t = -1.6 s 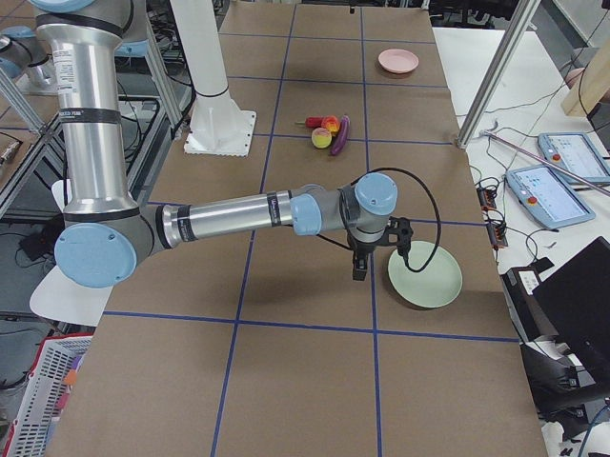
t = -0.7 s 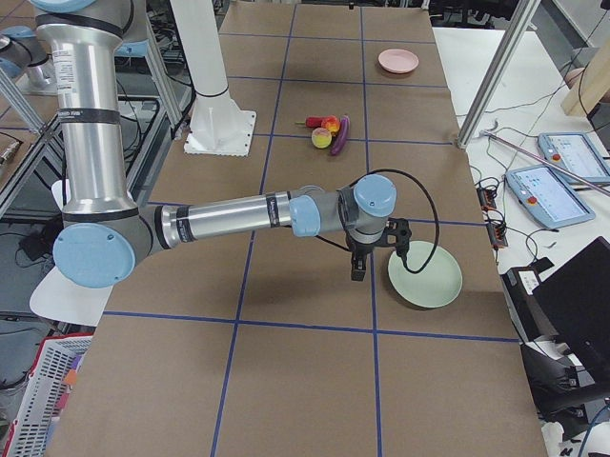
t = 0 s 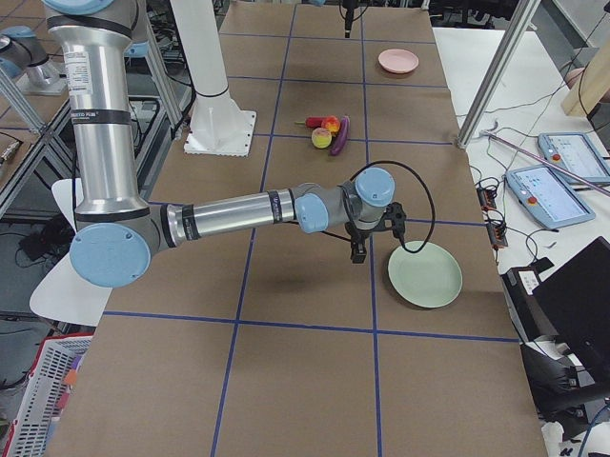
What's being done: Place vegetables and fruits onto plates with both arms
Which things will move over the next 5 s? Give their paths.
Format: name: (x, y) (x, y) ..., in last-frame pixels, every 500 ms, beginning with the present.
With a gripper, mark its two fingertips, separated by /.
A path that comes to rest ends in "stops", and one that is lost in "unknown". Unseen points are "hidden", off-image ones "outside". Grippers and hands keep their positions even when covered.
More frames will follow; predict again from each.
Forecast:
red chili pepper: (315, 122) (315, 122) (315, 122) (316, 121) (325, 115) (333, 109) (352, 95) (379, 72) (397, 58) stops
robot's left gripper: (348, 32)/(346, 39) (338, 62)/(336, 68) (322, 93)/(318, 101) (318, 113)/(313, 124) (315, 120)/(312, 128) (321, 118)/(320, 122) (345, 88)/(345, 92) (376, 65)/(378, 69) (392, 58)/(394, 62) (394, 58)/(396, 62) (399, 54)/(407, 64)
robot's right gripper: (351, 228)/(353, 257) (344, 216)/(348, 244) (345, 213)/(349, 241) (347, 207)/(351, 235) (347, 207)/(350, 234) (348, 205)/(351, 232) (360, 187)/(362, 214) (366, 164)/(368, 189) (365, 153)/(366, 177) (359, 141)/(358, 164) (345, 128)/(339, 149)

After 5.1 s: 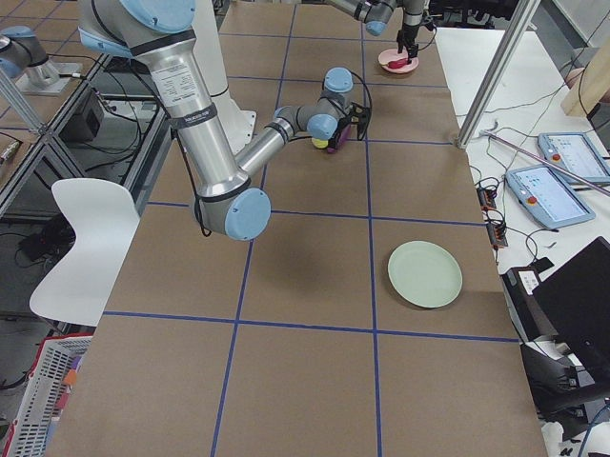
yellow-pink peach: (321, 138) (321, 138) (321, 138) (321, 138) (324, 138) (326, 137) (334, 140) (369, 160) (399, 200) (427, 250) (427, 263)
robot's left gripper: (399, 54)/(408, 64) (397, 61)/(406, 71) (394, 67)/(403, 77) (393, 68)/(402, 78) (392, 69)/(401, 79) (392, 69)/(401, 79) (388, 80)/(399, 89) (372, 97)/(387, 105) (364, 107)/(381, 114) (353, 116)/(372, 124) (338, 126)/(357, 133)
robot's right gripper: (342, 127)/(334, 147) (330, 129)/(315, 145) (322, 130)/(306, 143) (323, 129)/(307, 142) (327, 128)/(310, 141) (328, 130)/(312, 142) (337, 130)/(323, 140) (370, 145)/(355, 156) (416, 197)/(402, 210) (435, 244)/(420, 256) (435, 253)/(417, 267)

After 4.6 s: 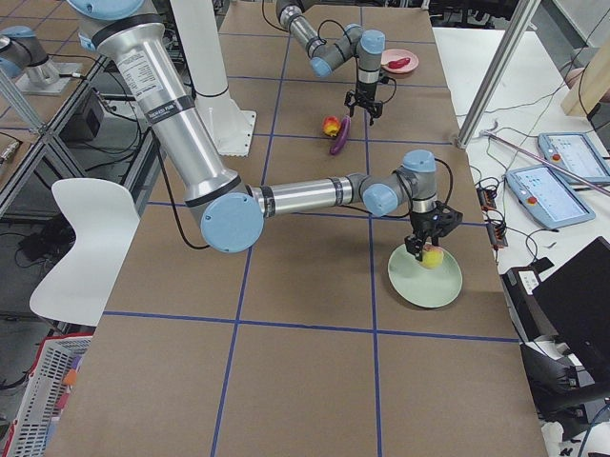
purple eggplant: (340, 135) (340, 136) (340, 136) (341, 136) (351, 129) (360, 123) (378, 104) (398, 77) (407, 60) (404, 54) (401, 48)
yellow-pink peach: (431, 256) (427, 264) (423, 272) (419, 280) stops
robot's left gripper: (351, 118)/(370, 125) (337, 127)/(356, 134) (327, 135)/(346, 142) (330, 139)/(349, 146) (334, 142)/(349, 147) (350, 137)/(358, 140) (374, 116)/(383, 119) (394, 88)/(400, 91) (401, 57)/(405, 61) (399, 46)/(402, 51) (391, 50)/(393, 55)
robot's right gripper: (434, 246)/(420, 259) (436, 252)/(417, 267) (440, 246)/(420, 262) (439, 244)/(419, 261) (438, 242)/(418, 259) (434, 217)/(414, 234) (411, 176)/(391, 192) (379, 137)/(361, 153) (354, 113)/(338, 129) (343, 107)/(327, 121) (343, 106)/(326, 119)

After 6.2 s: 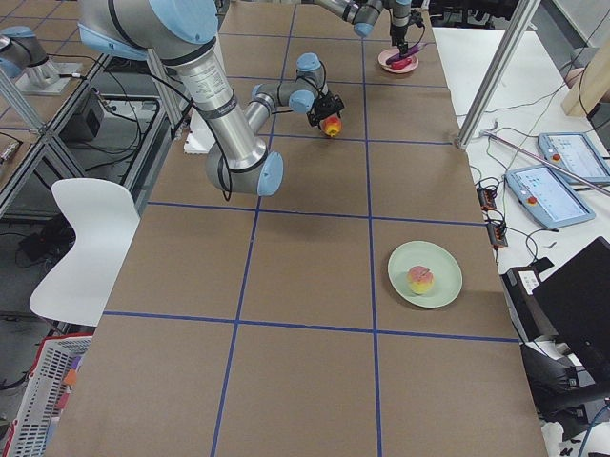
red-orange pomegranate: (332, 126) (333, 126) (335, 126) (362, 138) (395, 181) (428, 233) (429, 244) (427, 251) stops
robot's left gripper: (393, 46)/(400, 58) (393, 48)/(400, 60) (392, 50)/(400, 61) (392, 51)/(399, 62) (393, 51)/(400, 62) (393, 52)/(401, 62) (393, 52)/(401, 62) (388, 49)/(392, 60) (382, 45)/(380, 55) (373, 39)/(370, 48) (362, 28)/(359, 37)
robot's right gripper: (338, 118)/(320, 129) (340, 118)/(323, 128) (341, 121)/(327, 129) (367, 130)/(353, 139) (415, 180)/(400, 191) (439, 228)/(423, 240) (439, 240)/(417, 254) (432, 234)/(415, 250) (418, 227)/(408, 247) (401, 247)/(402, 272) (361, 261)/(364, 290)

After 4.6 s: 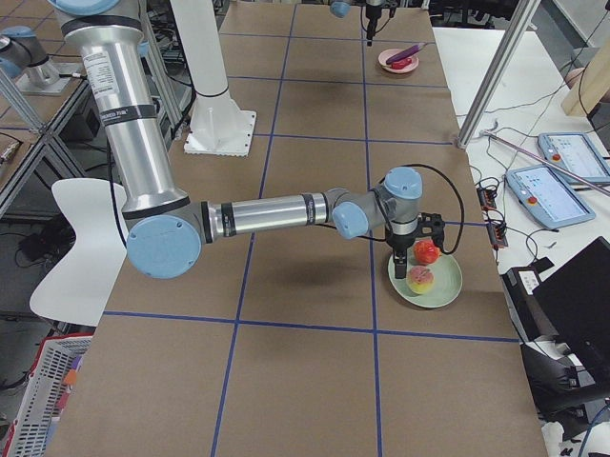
robot's left gripper: (372, 37)/(369, 47) (361, 27)/(358, 35) (353, 9)/(350, 17) (348, 3)/(345, 11) (345, 3)/(344, 12) (344, 5)/(342, 12) (346, 1)/(344, 8) stops
robot's right gripper: (397, 250)/(398, 276) (356, 261)/(358, 290) (334, 257)/(338, 286) (331, 261)/(336, 291) (333, 264)/(341, 294) (324, 259)/(334, 289) (326, 256)/(334, 287) (326, 257)/(334, 288) (327, 256)/(337, 286) stops

